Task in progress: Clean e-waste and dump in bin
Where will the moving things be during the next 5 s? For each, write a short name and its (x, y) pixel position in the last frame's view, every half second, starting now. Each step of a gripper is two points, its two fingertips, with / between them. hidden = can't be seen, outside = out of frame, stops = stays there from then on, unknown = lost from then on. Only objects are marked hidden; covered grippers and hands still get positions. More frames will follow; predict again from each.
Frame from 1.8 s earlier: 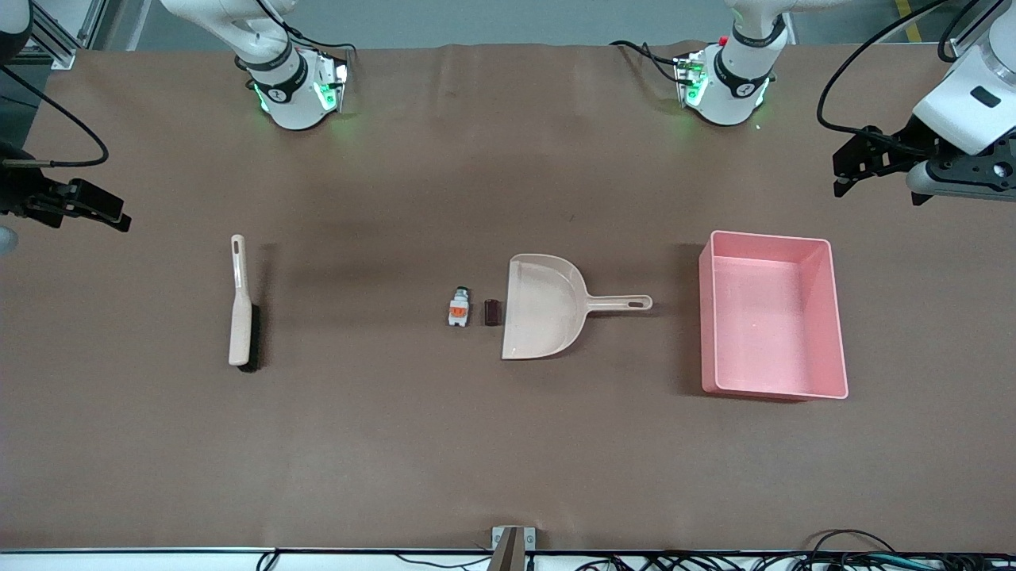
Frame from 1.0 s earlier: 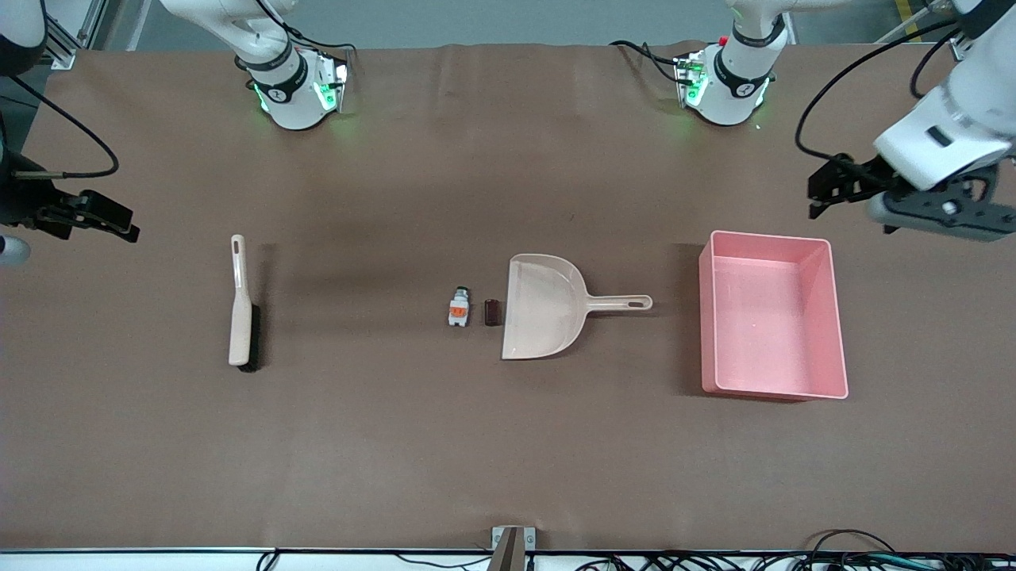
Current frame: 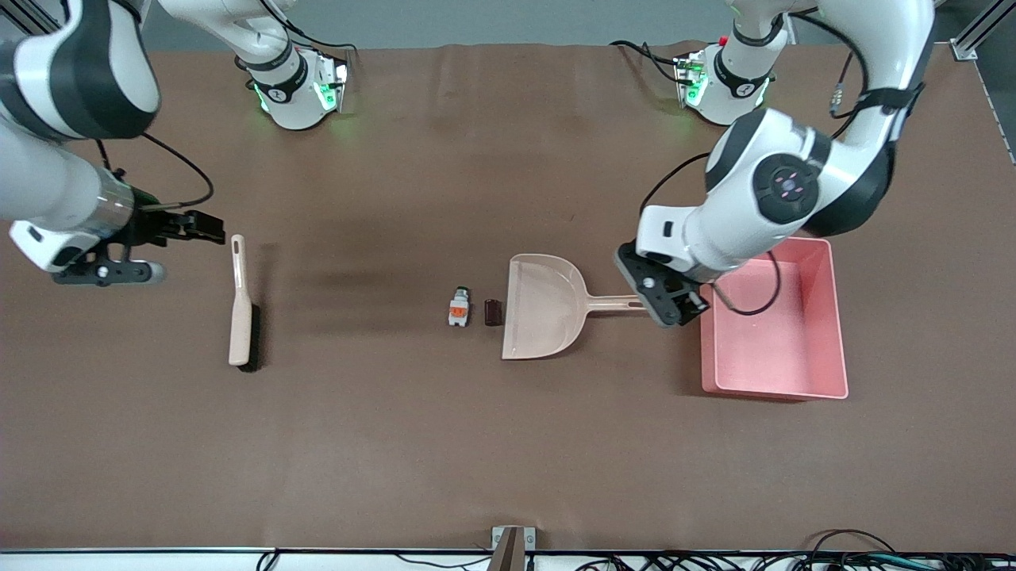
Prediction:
beige hand brush: (243, 311) (243, 311) (243, 311) (243, 311) (243, 311) (243, 311) (243, 311) (244, 315) (291, 337) (352, 335) (385, 310)
robot's left gripper: (633, 271)/(662, 313) (611, 275)/(622, 315) (605, 282)/(609, 319) (604, 286)/(605, 319) (595, 282)/(595, 313) (598, 287)/(598, 314) (598, 292)/(598, 316) (596, 299)/(595, 318) (596, 303)/(596, 317) stops
robot's right gripper: (168, 241)/(221, 239) (207, 240)/(252, 241) (229, 245)/(271, 241) (224, 261)/(263, 257) (231, 266)/(259, 264) (231, 273)/(256, 271) (238, 276)/(252, 275) (241, 278)/(252, 277) (291, 301)/(302, 300) (354, 298)/(365, 298) (393, 272)/(404, 272)

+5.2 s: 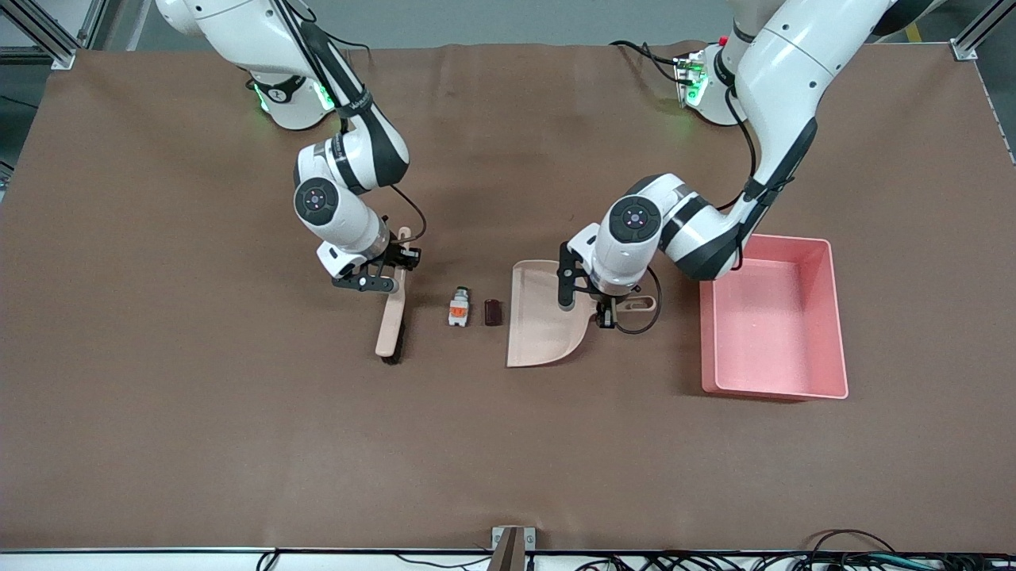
beige hand brush: (395, 303) (409, 293) (433, 281) (441, 281) (445, 282) (472, 282) (498, 281) (482, 290) (409, 299) (325, 292) (261, 277)
beige dustpan: (557, 311) (550, 308) (543, 308) (539, 308) (538, 308) (538, 308) (538, 308) (536, 312) (537, 322) (588, 335) (685, 350)
white and orange electrical switch: (459, 308) (459, 308) (459, 308) (459, 308) (462, 308) (486, 311) (519, 312) (531, 317) (534, 325) (584, 337) (681, 350)
dark brown capacitor: (492, 312) (492, 312) (491, 312) (487, 312) (486, 312) (501, 314) (534, 325) (544, 334) (546, 344) (597, 355) (704, 373)
robot's left gripper: (599, 305)/(599, 319) (591, 303)/(591, 317) (586, 304)/(586, 318) (581, 304)/(581, 318) (581, 304)/(581, 318) (581, 304)/(581, 318) (581, 304)/(581, 318) (581, 309)/(581, 323) (572, 314)/(572, 328) (631, 333)/(633, 349) (736, 339)/(741, 356)
robot's right gripper: (399, 266)/(410, 267) (412, 255)/(423, 256) (435, 242)/(446, 243) (442, 243)/(453, 243) (445, 243)/(456, 243) (477, 245)/(488, 246) (524, 240)/(535, 240) (496, 252)/(507, 253) (419, 254)/(430, 256) (317, 251)/(329, 252) (259, 237)/(270, 238)

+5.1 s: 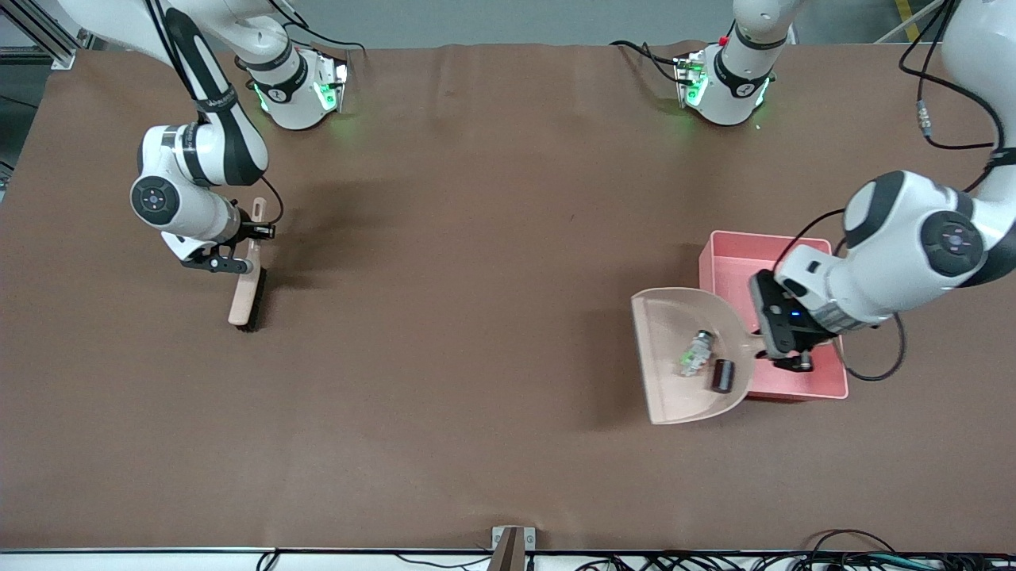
beige dustpan: (702, 352) (751, 341) (800, 330) (828, 327) (834, 323) (835, 316) (835, 313) (861, 323) (824, 337) (714, 322) (602, 305)
white and orange electrical switch: (697, 352) (744, 342) (792, 331) (819, 329) (825, 324) (810, 313) (777, 302) (725, 300) stops
dark brown capacitor: (722, 376) (768, 366) (814, 357) (838, 351) (838, 342) (821, 329) (791, 316) (738, 308) stops
robot's left gripper: (753, 339)/(758, 357) (834, 328)/(839, 346) (859, 324)/(863, 341) (893, 318)/(896, 336) (888, 318)/(891, 335) (901, 302)/(905, 319) (895, 305)/(897, 322) (925, 311)/(927, 329) (892, 323)/(898, 341) (745, 311)/(749, 328) (648, 294)/(651, 310)
robot's right gripper: (255, 235)/(266, 236) (244, 233)/(266, 236) (220, 237)/(259, 244) (199, 267)/(243, 273) (174, 278)/(223, 284) (94, 262)/(152, 272) (44, 250)/(104, 259) (38, 224)/(100, 230) (55, 226)/(117, 229) stops

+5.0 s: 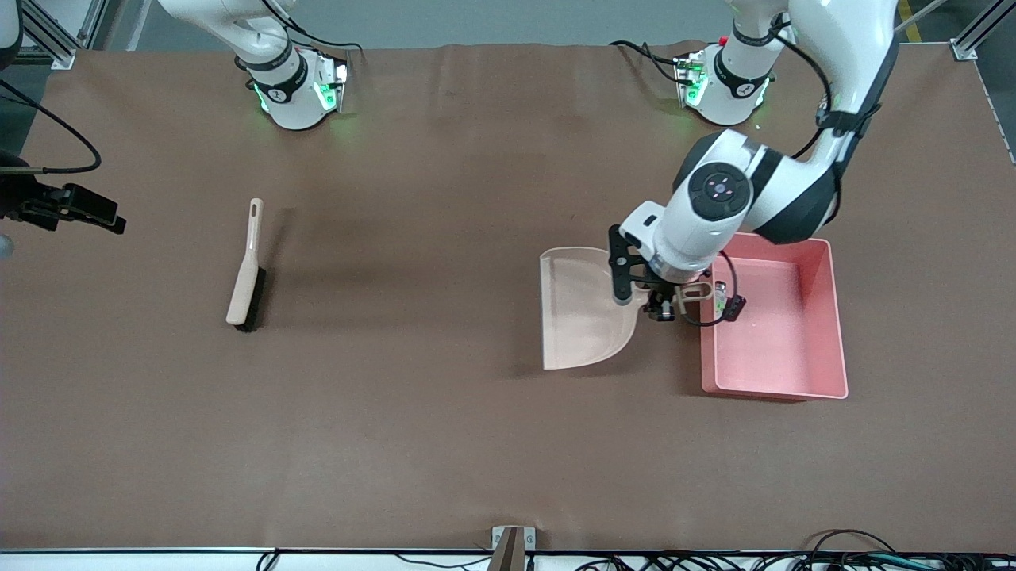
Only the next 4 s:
beige dustpan: (599, 305) (568, 305) (553, 306) (546, 304) stops
robot's left gripper: (646, 295)/(649, 310) (605, 297)/(605, 312) (592, 298)/(592, 312) (586, 297)/(586, 310) (592, 287)/(598, 326) (660, 287)/(697, 328) (753, 244)/(821, 266) (809, 194)/(880, 203) (823, 191)/(891, 191)

